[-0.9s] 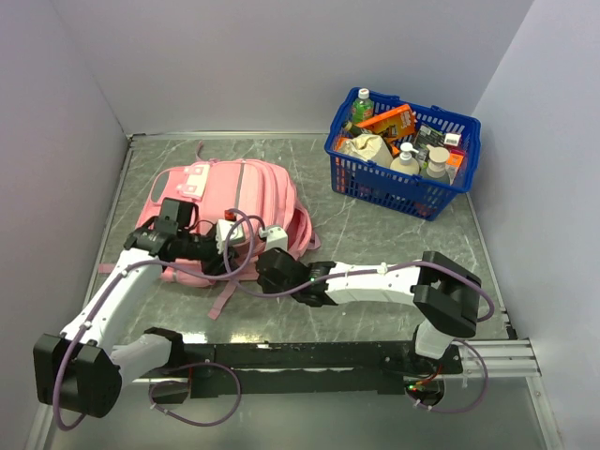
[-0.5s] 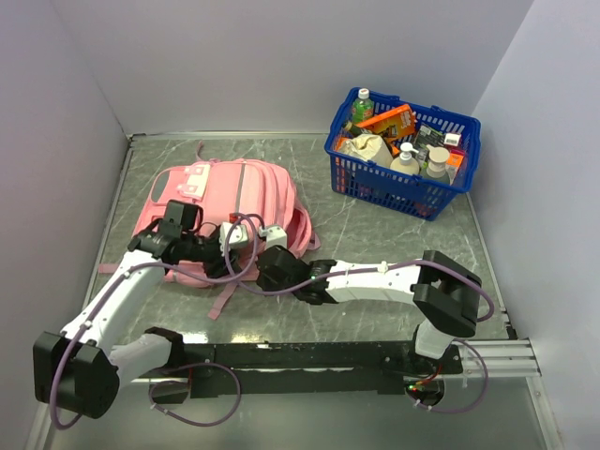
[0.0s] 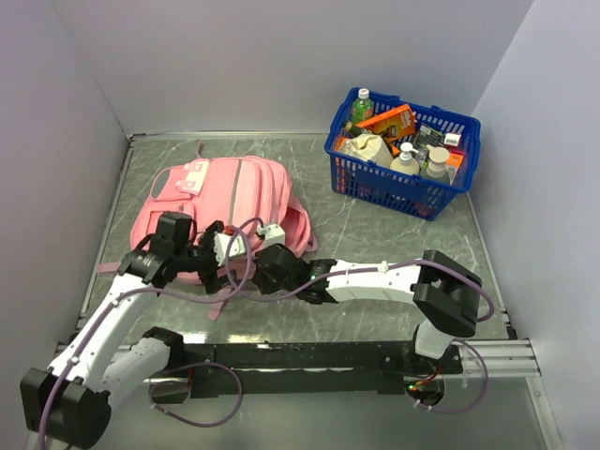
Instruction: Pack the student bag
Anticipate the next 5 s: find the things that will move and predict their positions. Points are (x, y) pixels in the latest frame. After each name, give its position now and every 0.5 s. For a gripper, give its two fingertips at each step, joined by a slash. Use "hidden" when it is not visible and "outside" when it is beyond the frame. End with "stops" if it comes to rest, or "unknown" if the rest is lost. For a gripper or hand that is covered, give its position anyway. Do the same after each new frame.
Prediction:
robot's left gripper: (228, 247)/(236, 279) (222, 242)/(229, 264) (233, 254)/(233, 254) (230, 260)/(230, 260) (225, 263)/(225, 263) (218, 240)/(224, 270) (262, 269)/(260, 303) (268, 258)/(268, 285) (268, 272)/(268, 272) (252, 289)/(252, 289) (220, 295)/(220, 295)
robot's right gripper: (255, 280)/(255, 280) (250, 280)/(250, 280) (254, 281)/(254, 281) (280, 265)/(280, 265) (294, 253)/(294, 253) (289, 262)/(289, 262) (283, 266)/(283, 266) (279, 274)/(279, 274) (284, 273)/(284, 273) (300, 257)/(300, 257) (295, 233)/(295, 233)

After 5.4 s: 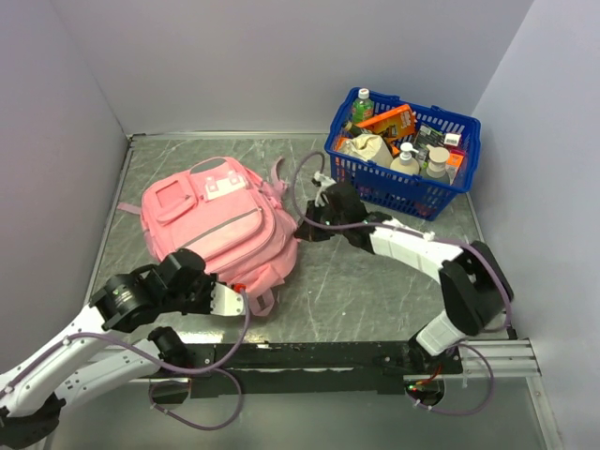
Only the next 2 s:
pink backpack: (219, 227) (238, 237) (221, 227) stops
robot's left gripper: (214, 291)/(214, 291) (198, 289)/(198, 289) (194, 286)/(194, 286) (190, 276)/(193, 295) (242, 201)/(260, 235)
robot's right gripper: (300, 233)/(300, 233) (310, 265)/(310, 265) (299, 230)/(299, 230) (336, 207)/(338, 207) (329, 217)/(357, 220)

